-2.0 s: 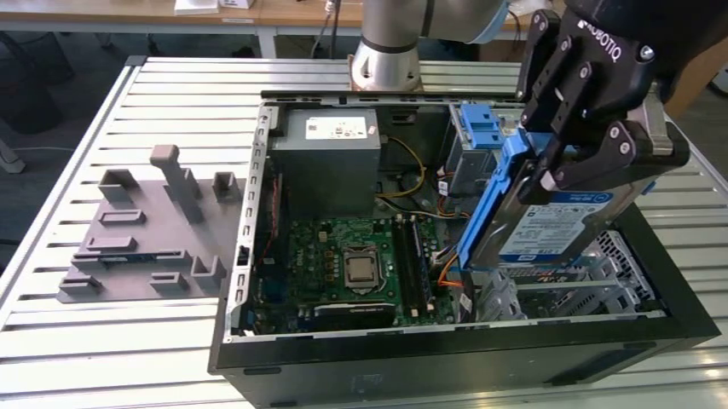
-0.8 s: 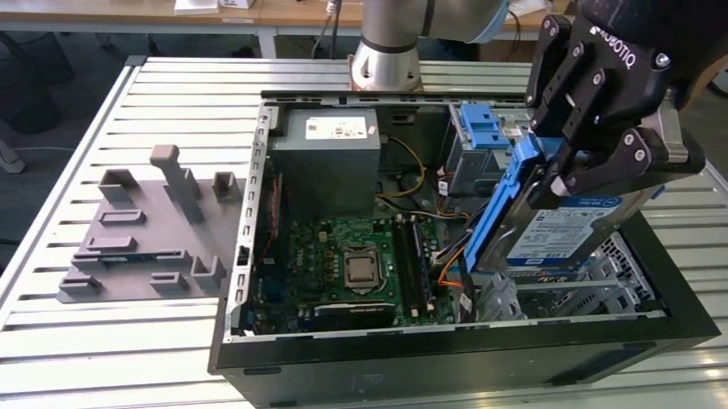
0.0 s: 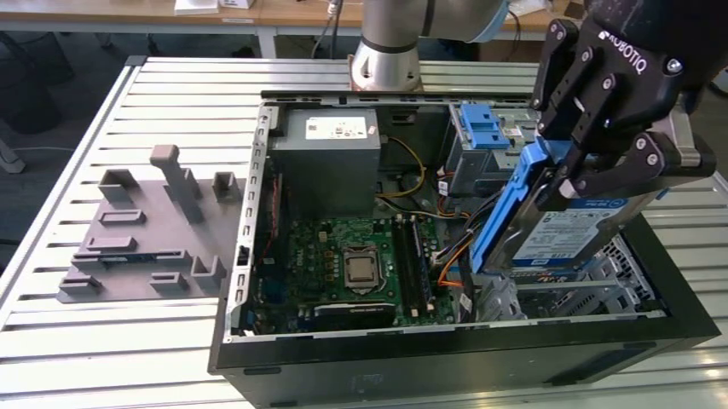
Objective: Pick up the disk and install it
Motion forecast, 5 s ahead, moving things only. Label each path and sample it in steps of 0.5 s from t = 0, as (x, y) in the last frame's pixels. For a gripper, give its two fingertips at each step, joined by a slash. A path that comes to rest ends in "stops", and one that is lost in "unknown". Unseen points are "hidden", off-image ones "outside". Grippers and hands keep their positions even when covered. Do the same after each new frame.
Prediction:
hard disk in blue caddy: (568, 211) (575, 211) (584, 211) (586, 211) (588, 211) (594, 212) (600, 213) (602, 215) (602, 217) (599, 220) (597, 222)
gripper: (535, 175)/(548, 203) (545, 176)/(559, 203) (557, 176)/(571, 203) (563, 176)/(577, 203) (564, 176)/(578, 203) (570, 177)/(585, 204) (579, 177)/(594, 204) (582, 180)/(597, 206) (581, 182)/(596, 209) (578, 186)/(593, 213) (577, 188)/(591, 215)

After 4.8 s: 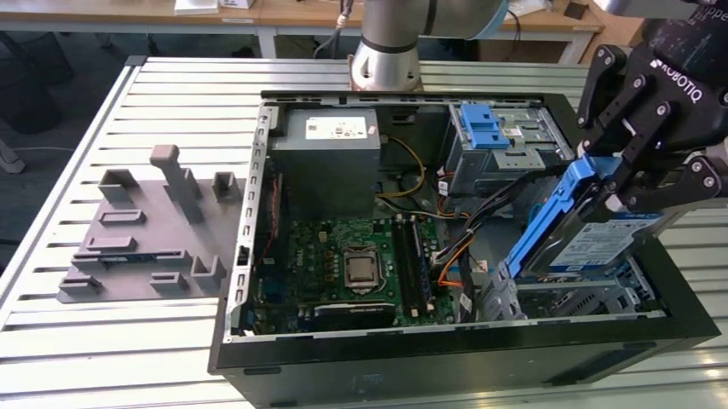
hard disk in blue caddy: (597, 222) (596, 223) (595, 224) (593, 227) (591, 228) (590, 229) (589, 230) (588, 232) (586, 233) stops
gripper: (578, 187)/(592, 214) (576, 189)/(590, 216) (574, 192)/(588, 219) (572, 195)/(586, 221) (571, 197)/(584, 223) (570, 198)/(583, 225) (568, 200)/(582, 226) (567, 201)/(580, 228) (566, 203)/(579, 229) stops

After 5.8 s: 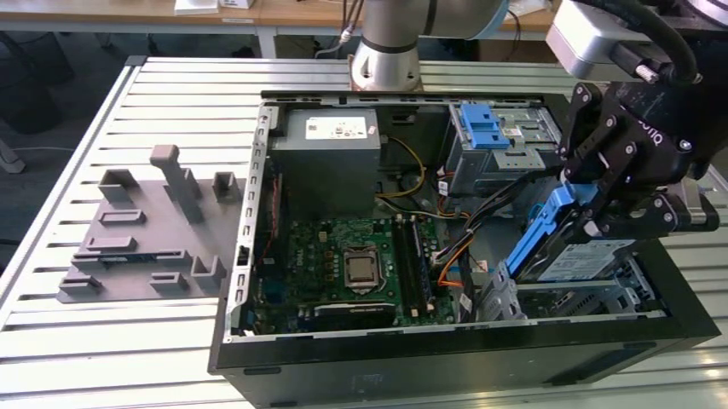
hard disk in blue caddy: (582, 240) (581, 241) (579, 244) (577, 246) (575, 248) (574, 250) (573, 252) (572, 252) (571, 254) stops
gripper: (561, 210)/(574, 236) (560, 212)/(572, 238) (558, 215)/(570, 241) (556, 217)/(568, 243) (555, 219)/(566, 245) (553, 221)/(565, 246) (553, 222)/(564, 247) (552, 223)/(563, 248) (551, 224)/(562, 250) stops

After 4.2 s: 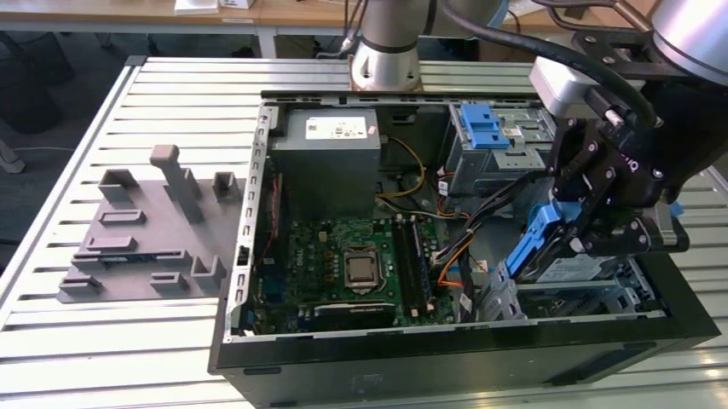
hard disk in blue caddy: (570, 254) (568, 257) (568, 259) (566, 261) (564, 264) (561, 267) (559, 270) (547, 287) (540, 297) stops
gripper: (550, 225)/(561, 250) (549, 227)/(560, 252) (547, 229)/(558, 254) (546, 231)/(557, 256) (544, 234)/(554, 258) (542, 236)/(552, 261) (540, 239)/(550, 264) (537, 237)/(550, 269) (537, 239)/(549, 269) (540, 251)/(543, 260) (541, 256)/(541, 257)

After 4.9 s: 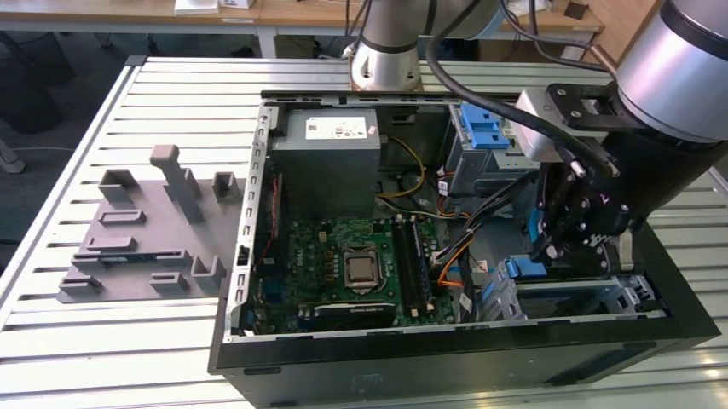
gripper: (541, 256)/(541, 256) (541, 257)/(541, 257) (540, 257)/(541, 258) (540, 257)/(541, 258) (544, 257)/(545, 258) (553, 257)/(554, 257) (564, 256)/(564, 257) (575, 256)/(575, 256) (587, 255)/(587, 256) stops

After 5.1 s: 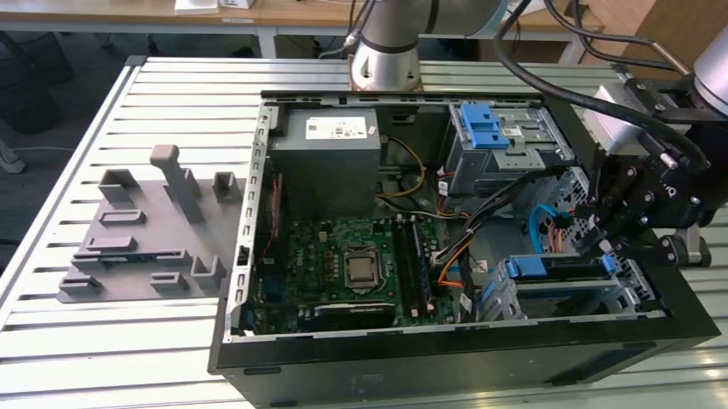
gripper: (590, 251)/(590, 251) (592, 249)/(593, 249) (596, 247)/(597, 248) (601, 245)/(601, 245) (599, 241)/(600, 242) (598, 240)/(599, 240) (596, 235)/(596, 235) (594, 229)/(594, 229) (590, 221)/(590, 222) (588, 217)/(589, 217) (589, 214)/(589, 214)

